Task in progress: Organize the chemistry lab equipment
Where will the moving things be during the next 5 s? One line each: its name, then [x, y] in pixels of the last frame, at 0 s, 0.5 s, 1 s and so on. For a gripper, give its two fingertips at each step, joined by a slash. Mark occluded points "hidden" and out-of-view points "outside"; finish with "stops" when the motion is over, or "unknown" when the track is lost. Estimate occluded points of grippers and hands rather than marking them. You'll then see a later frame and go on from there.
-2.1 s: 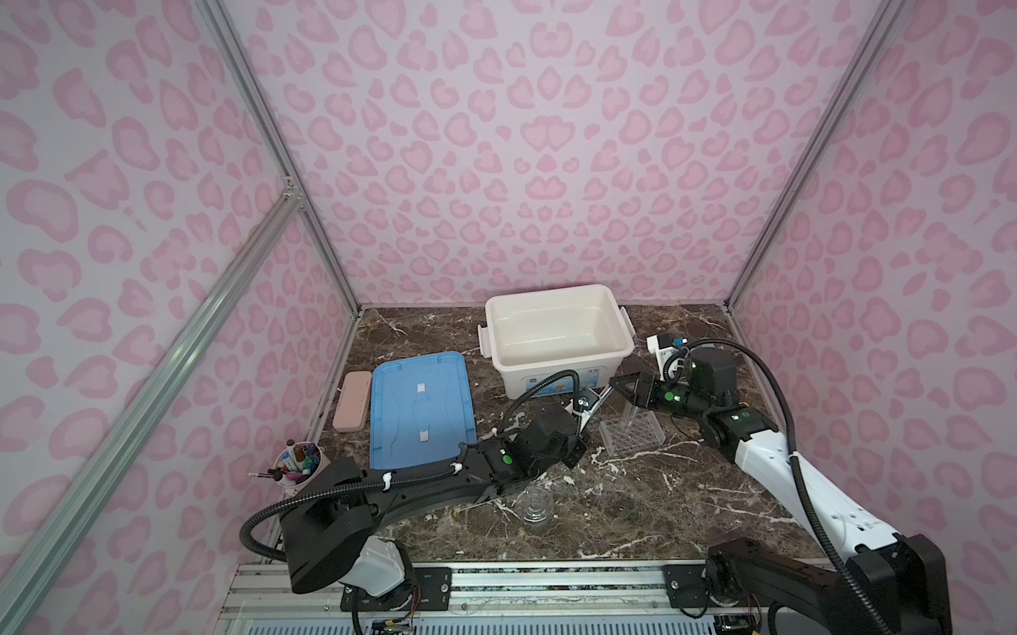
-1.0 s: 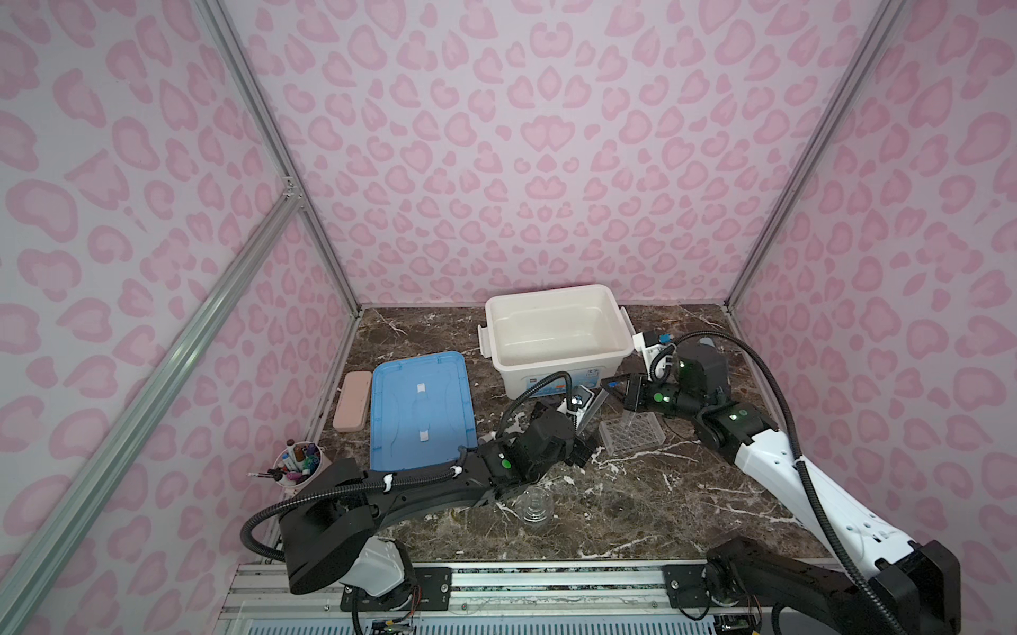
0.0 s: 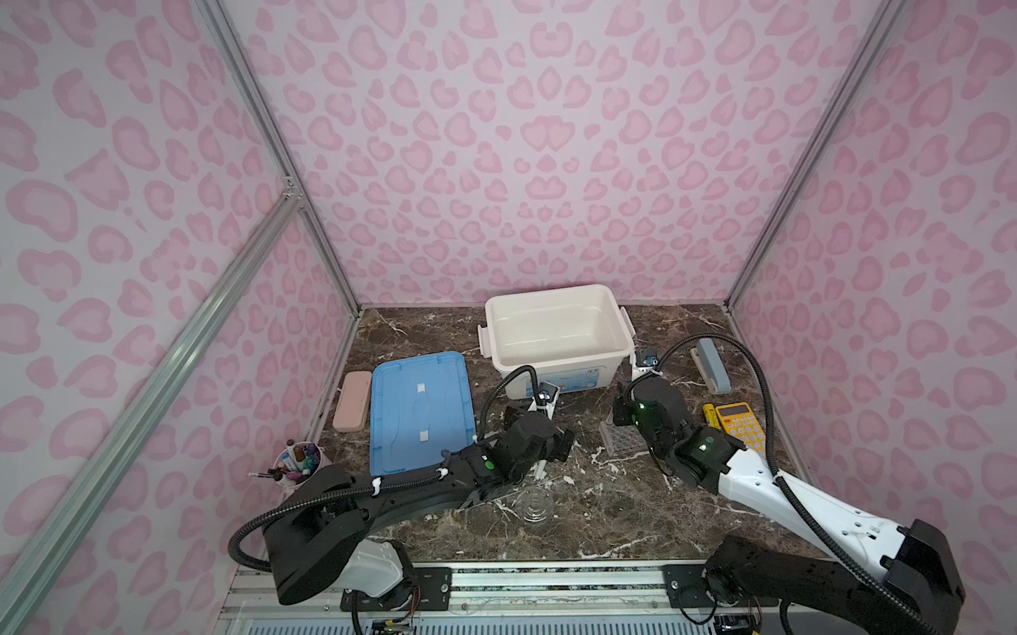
robot's left gripper: [531, 406]/[571, 424] [533, 405]/[573, 423] [533, 406]/[573, 424] [533, 408]/[572, 426] [533, 409]/[572, 427] [533, 410]/[572, 428] [533, 410]/[572, 429] [529, 414]/[568, 431] [518, 411]/[559, 426] [511, 439]/[551, 458] [513, 464]/[549, 485]
robot's right gripper: [620, 383]/[626, 382] [618, 385]/[623, 385] [616, 387]/[622, 387] [615, 387]/[621, 386] [614, 392]/[620, 391] [614, 396]/[619, 396] [612, 398]/[619, 397] [609, 393]/[627, 391] [609, 384]/[641, 381] [626, 375]/[657, 374] [634, 374]/[665, 375]

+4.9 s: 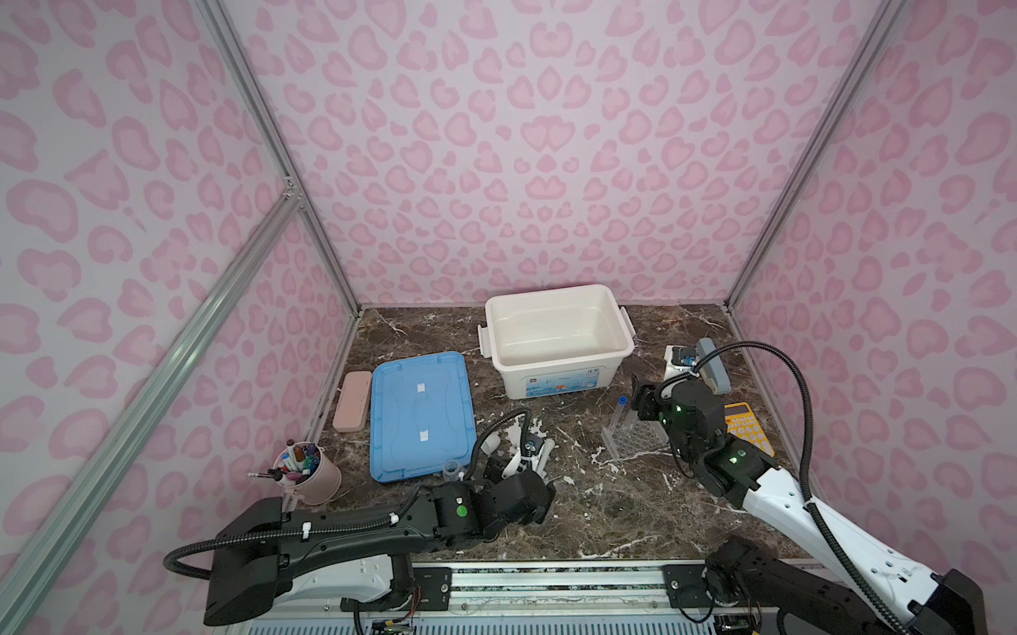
robot's left gripper: [513, 461]/[550, 482] [515, 475]/[547, 494] [515, 482]/[544, 500] [518, 486]/[544, 503] [518, 486]/[544, 502] [522, 487]/[543, 500] [530, 489]/[539, 495] [534, 483]/[544, 489] [540, 454]/[550, 460] [520, 398]/[530, 403] [519, 341]/[530, 345]
robot's right gripper: [634, 374]/[665, 375] [633, 375]/[664, 376] [632, 377]/[662, 378] [636, 379]/[666, 381] [636, 380]/[667, 382] [636, 381]/[667, 383] [636, 381]/[666, 383] [635, 381]/[665, 383] [638, 376]/[668, 379] [648, 367]/[677, 371] [645, 352]/[673, 356]

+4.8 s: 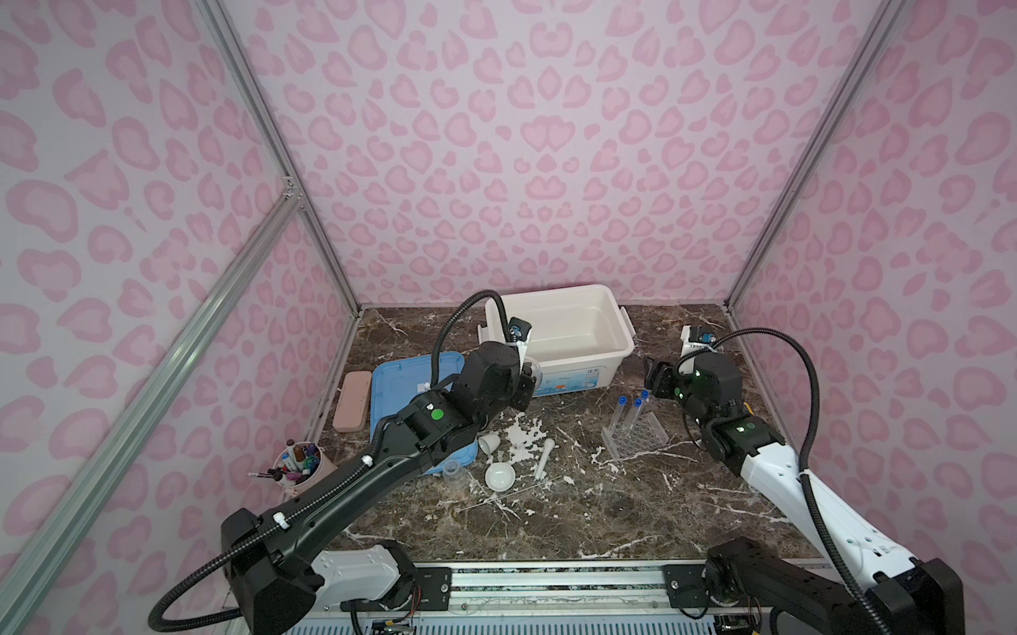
robot's left gripper: [518, 360]/[529, 365] [524, 319]/[534, 322] [531, 331]/[540, 335] [528, 344]/[536, 348] [536, 344]/[544, 347] [536, 343]/[544, 344] [533, 345]/[541, 346] [531, 354]/[539, 355] [533, 354]/[541, 356] [534, 357]/[549, 361] [535, 345]/[559, 351]
robot's right gripper: [646, 357]/[675, 361] [645, 345]/[672, 350] [638, 342]/[664, 346] [636, 342]/[662, 346] stops

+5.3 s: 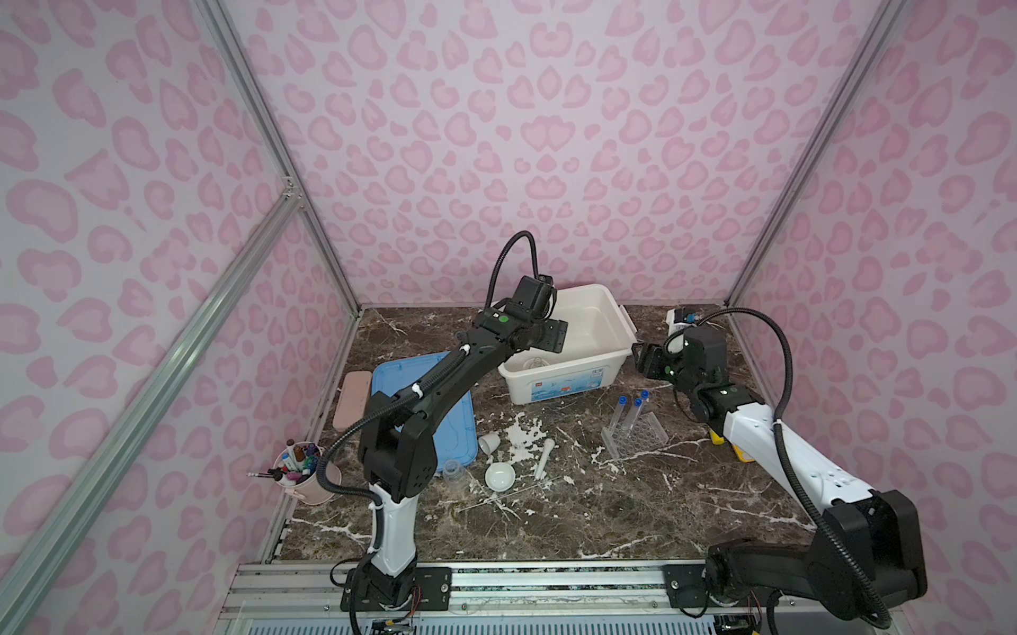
robot's left gripper: [529, 326]/[561, 334] [458, 371]/[502, 374] [421, 437]/[466, 432] [428, 463]/[467, 457] [437, 468]/[467, 463] [439, 470]/[460, 466] [444, 468]/[458, 466] [447, 461]/[461, 459] [454, 422]/[469, 420] [459, 356]/[474, 356] [507, 299]/[521, 301]

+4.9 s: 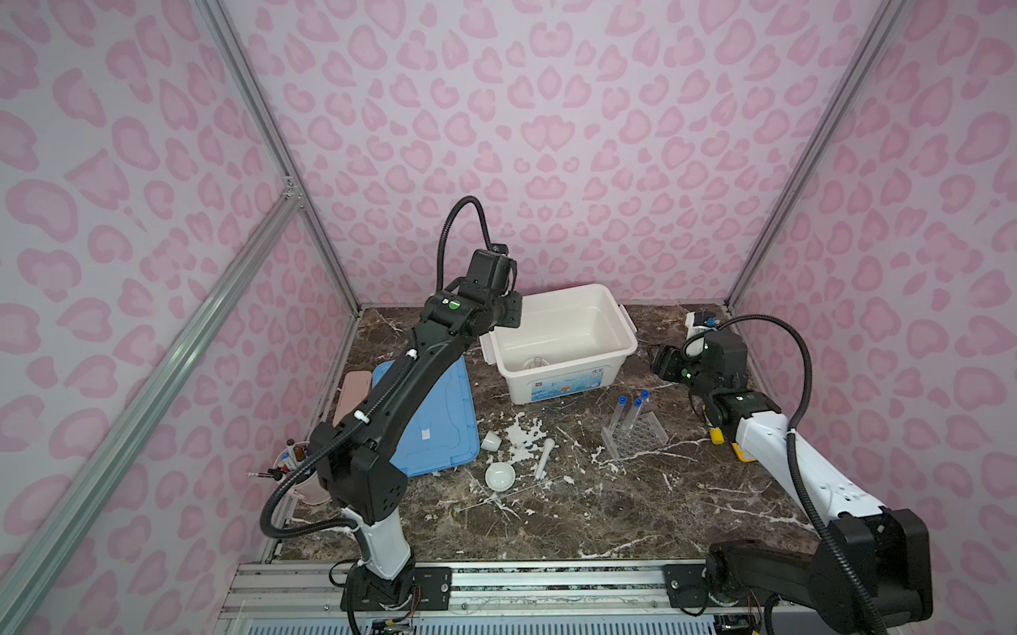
robot's left gripper: [499, 303]/[514, 304] [521, 317]/[533, 320] [520, 330]/[531, 334] [519, 339]/[529, 342] [520, 341]/[531, 342] [520, 344]/[531, 345] [520, 346]/[531, 347] [516, 342]/[536, 344] [513, 328]/[539, 329] [489, 323]/[524, 325] [465, 369]/[501, 370]

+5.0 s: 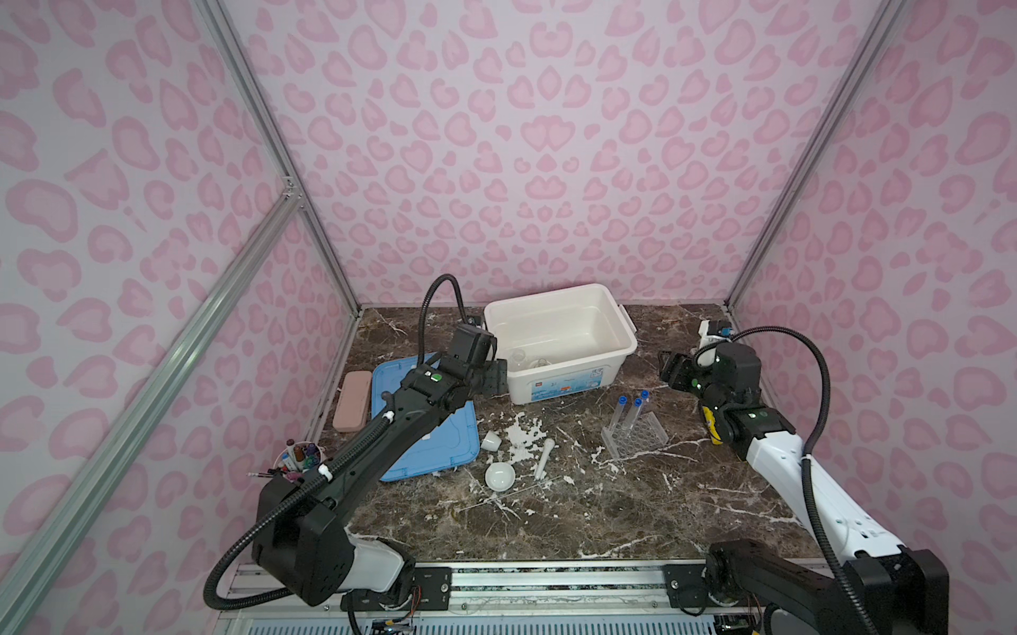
robot's left gripper: [465, 369]/[501, 371] [466, 414]/[500, 417] [480, 436]/[507, 438] [482, 442]/[507, 443] [490, 444]/[506, 445] [499, 442]/[505, 442] [499, 430]/[502, 430] [491, 411]/[494, 411] [490, 374]/[493, 375] [495, 355]/[498, 355] [503, 338]/[507, 339]
robot's right gripper: [660, 353]/[689, 359] [660, 354]/[688, 360] [659, 354]/[687, 360] [659, 353]/[687, 360] [660, 353]/[687, 359] [660, 352]/[688, 359] [658, 351]/[686, 357] [647, 340]/[673, 345] [631, 335]/[651, 341] [622, 339]/[638, 344] [612, 344]/[626, 348]

